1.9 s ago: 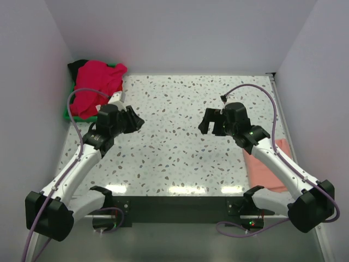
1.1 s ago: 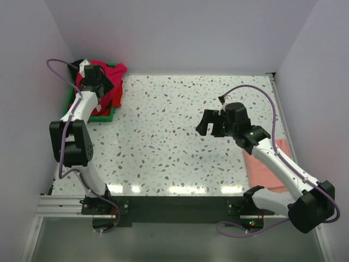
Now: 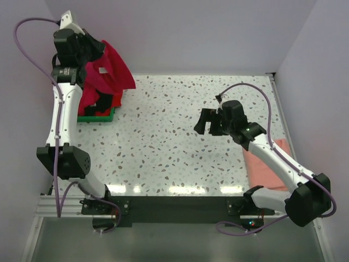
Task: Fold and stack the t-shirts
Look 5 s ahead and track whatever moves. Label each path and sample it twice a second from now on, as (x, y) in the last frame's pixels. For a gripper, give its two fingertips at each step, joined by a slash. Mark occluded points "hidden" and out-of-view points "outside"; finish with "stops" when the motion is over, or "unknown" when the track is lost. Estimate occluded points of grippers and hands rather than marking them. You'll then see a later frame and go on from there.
crimson t-shirt: (104, 75) (138, 94) (153, 119) (155, 119) (152, 121) (152, 122) (163, 125) (168, 127) (167, 128) (166, 128) (169, 119)
robot's left gripper: (104, 44)/(104, 44) (152, 58)/(152, 58) (200, 95)/(200, 95) (191, 91)/(199, 90) (141, 94)/(151, 91) (128, 115)/(137, 111) (130, 126)/(137, 123) (125, 135)/(132, 131) (117, 124)/(125, 119) (122, 127)/(122, 127) (105, 109)/(105, 109)
robot's right gripper: (195, 128)/(211, 129) (194, 124)/(211, 125) (194, 132)/(211, 134) (171, 148)/(188, 145) (164, 136)/(177, 135) (174, 136)/(175, 136) (201, 115)/(201, 115) (207, 125)/(207, 125) (203, 130)/(203, 130) (203, 131)/(204, 132) (226, 107)/(227, 107)

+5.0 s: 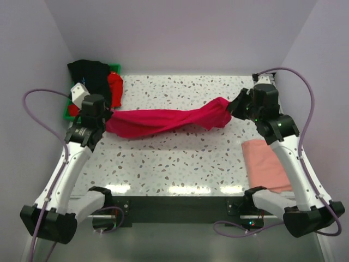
crimson t-shirt: (169, 118) (183, 122) (194, 64) (181, 75) (186, 104) (186, 105) (186, 105) (185, 107) (182, 113) stops
robot's left gripper: (104, 109)/(104, 109) (108, 97)/(108, 97) (115, 40)/(115, 40) (117, 73)/(122, 70) (126, 135)/(134, 129) (122, 132)/(128, 126) (123, 133)/(128, 128) (122, 132)/(122, 132) (114, 136)/(114, 136) (114, 136)/(114, 136) (117, 137)/(117, 137)
robot's right gripper: (228, 106)/(228, 106) (236, 85)/(236, 85) (241, 30)/(241, 30) (233, 87)/(234, 87) (227, 125)/(230, 127) (226, 131)/(229, 133) (226, 129)/(229, 131) (228, 130)/(231, 132) (231, 144)/(237, 148) (227, 156)/(234, 160) (232, 155)/(241, 159)

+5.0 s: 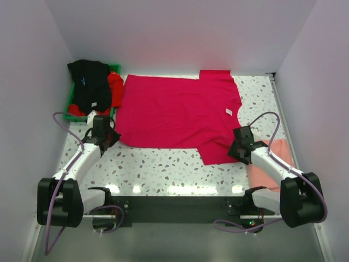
crimson t-shirt: (182, 114) (182, 114) (182, 116) (184, 124) (184, 124) (183, 119) (183, 115) stops
robot's left gripper: (117, 137)/(117, 137) (119, 137)/(119, 137) (117, 141)/(117, 141) (112, 146)/(112, 146) (116, 140)/(116, 140) (120, 125)/(120, 125) (120, 117)/(120, 117) (119, 117)/(119, 117) (121, 114)/(121, 114) (122, 112)/(125, 109) (117, 124)/(123, 119)
robot's right gripper: (232, 154)/(241, 159) (232, 154)/(232, 154) (233, 156)/(233, 156) (237, 168)/(238, 168) (233, 155)/(233, 155) (226, 128)/(226, 128) (232, 118)/(232, 118) (236, 114)/(236, 115) (237, 115)/(237, 115) (236, 115)/(236, 115) (228, 106)/(237, 112)

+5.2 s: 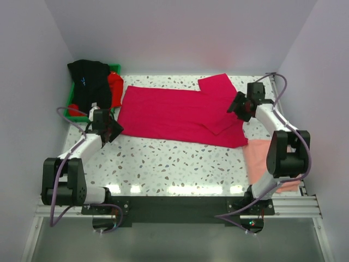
robot's left gripper: (116, 134)/(122, 129) (117, 138)/(122, 132) (119, 135)/(121, 132) (120, 134)/(120, 134) (120, 134)/(120, 134) (120, 134)/(120, 134) (120, 134)/(120, 134) (120, 134)/(120, 134) (116, 137)/(120, 131) (116, 135)/(117, 134) (114, 136)/(114, 136)
robot's right gripper: (227, 112)/(237, 118) (215, 127)/(224, 131) (213, 130)/(220, 134) (214, 124)/(214, 124) (206, 111)/(207, 111) (204, 110)/(214, 113) (231, 133)/(241, 138) (233, 141)/(242, 147) (235, 142)/(237, 143) (237, 137)/(237, 137) (243, 135)/(243, 135)

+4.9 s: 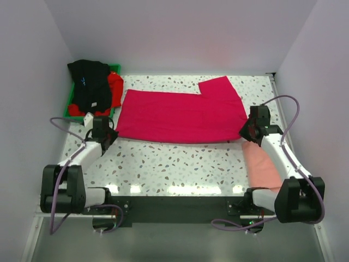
crimson t-shirt: (184, 115) (184, 129) (185, 135) (185, 135) (185, 135) (185, 135) (185, 135) (185, 134) (183, 129) (181, 122) (179, 125)
robot's left gripper: (114, 134)/(114, 134) (110, 148)/(111, 147) (109, 139)/(115, 132) (120, 107)/(126, 103) (126, 103)/(131, 100) (125, 104)/(128, 103) (127, 103)/(127, 103) (127, 103)/(127, 103) (126, 91)/(126, 91) (124, 87)/(124, 87) (120, 95)/(120, 95)
robot's right gripper: (242, 134)/(242, 134) (246, 143)/(249, 145) (236, 134)/(247, 141) (229, 97)/(237, 101) (225, 92)/(234, 96) (226, 95)/(236, 98) (227, 98)/(237, 101) (231, 100)/(231, 100) (231, 90)/(231, 90) (232, 94)/(232, 94) (236, 102)/(236, 103)

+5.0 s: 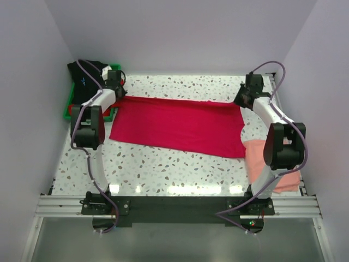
robot's left gripper: (120, 95)/(120, 95) (116, 99)/(116, 99) (115, 106)/(115, 106) (114, 111)/(114, 111) (111, 118)/(117, 112) (117, 113)/(124, 108) (124, 111)/(132, 105) (125, 110)/(133, 105) (125, 111)/(133, 106) stops
robot's right gripper: (236, 103)/(236, 103) (237, 114)/(237, 114) (237, 123)/(237, 123) (235, 133)/(235, 133) (230, 129)/(239, 134) (223, 113)/(231, 115) (207, 113)/(216, 114) (209, 117)/(210, 117) (211, 124)/(211, 124) (204, 135)/(204, 135) (199, 138)/(209, 139)

